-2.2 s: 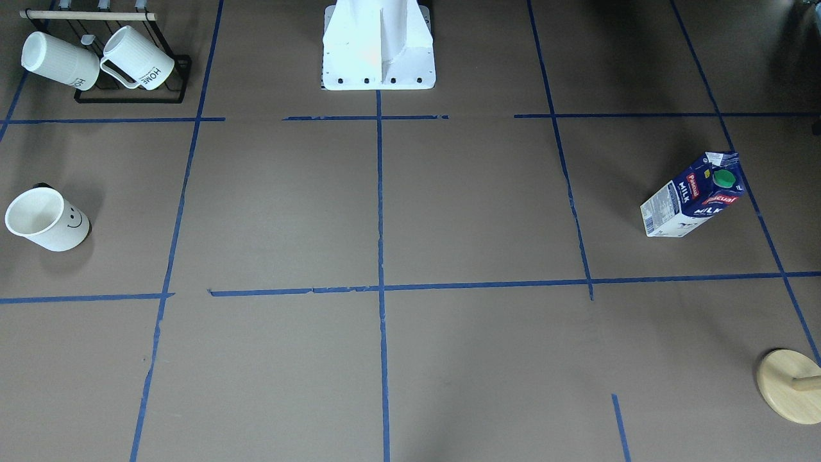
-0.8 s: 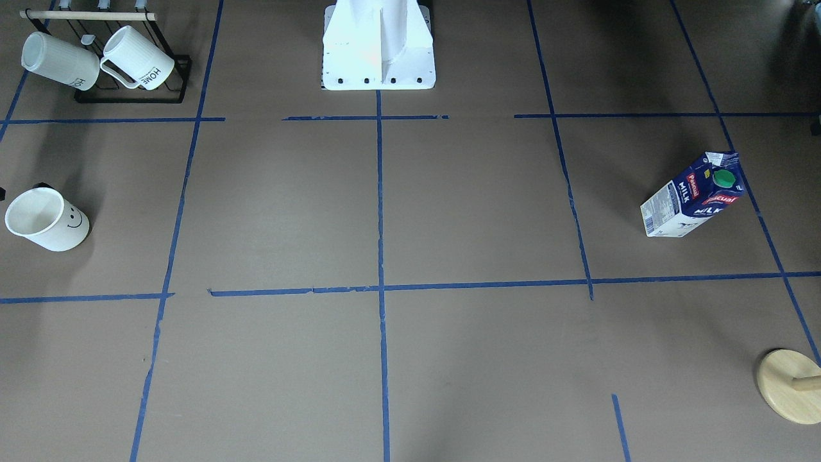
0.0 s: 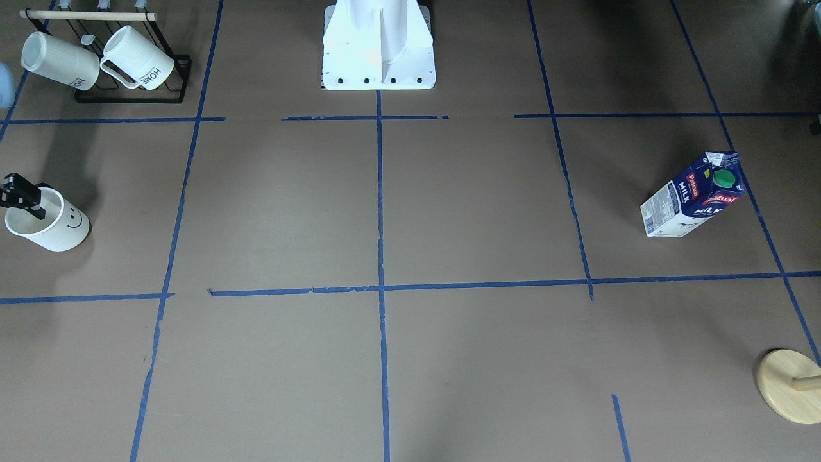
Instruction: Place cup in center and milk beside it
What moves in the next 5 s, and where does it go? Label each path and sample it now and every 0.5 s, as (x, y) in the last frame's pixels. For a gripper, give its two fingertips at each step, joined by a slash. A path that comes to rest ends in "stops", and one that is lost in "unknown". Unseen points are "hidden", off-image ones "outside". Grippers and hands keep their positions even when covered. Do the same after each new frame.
white smiley cup: (47, 218) (53, 219) (64, 220) (164, 232) (242, 240) (285, 239) (328, 238) (358, 237) stops
robot's left gripper: outside/(814, 130) outside/(814, 130) outside/(814, 130) outside/(813, 130) outside/(813, 128) outside/(813, 128) outside/(813, 128) outside/(813, 128) outside/(815, 131) outside outside
robot's right gripper: (43, 215)/outside (34, 223)/(19, 227) (47, 234)/(45, 234) (135, 252)/(133, 253) (274, 248)/(272, 248) (333, 238)/(331, 238) (339, 236)/(336, 235) (350, 238)/(325, 234) (323, 233)/(270, 228) (156, 238)/(90, 242) outside

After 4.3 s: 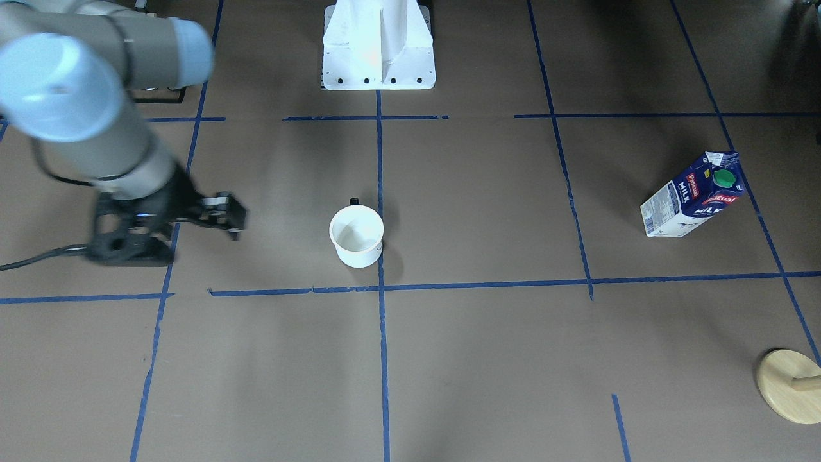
blue and white milk carton: (691, 196) (691, 196) (691, 196) (691, 196) (691, 196) (691, 196) (691, 196) (678, 204) (662, 212) (578, 213) (500, 213)
robot's left gripper: outside/(820, 141) outside outside outside/(808, 148) (776, 164)/(725, 159) (754, 173)/(705, 170) (745, 188)/(697, 184) (726, 195)/(697, 192) (697, 208)/(675, 206) (549, 200)/(527, 200) (447, 202)/(424, 203)
robot's right gripper: (234, 234)/(174, 234) (8, 231)/outside outside outside outside stops

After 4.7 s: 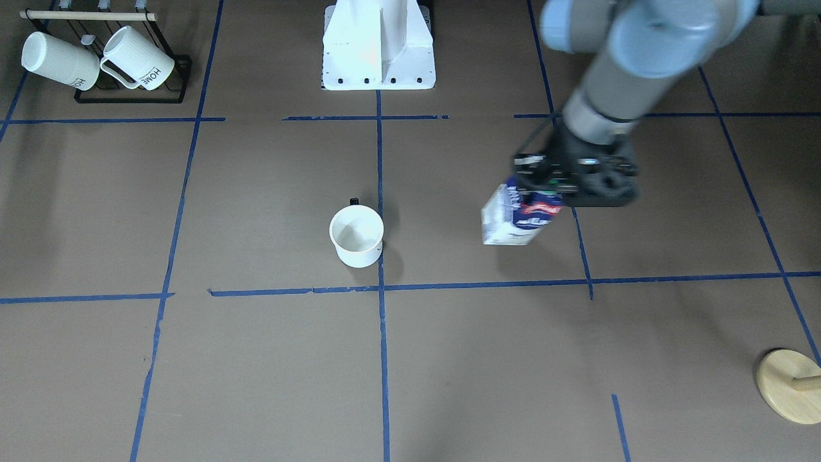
blue and white milk carton: (520, 210) (482, 215) (444, 220) (407, 224) stops
robot's left gripper: (487, 202)/(464, 202) (429, 203)/(407, 204) (419, 216)/(396, 217) (433, 222)/(386, 223) (484, 212)/(427, 210) (657, 211)/(599, 200) (818, 188)/(762, 174) outside/(802, 155) outside/(812, 154) stops

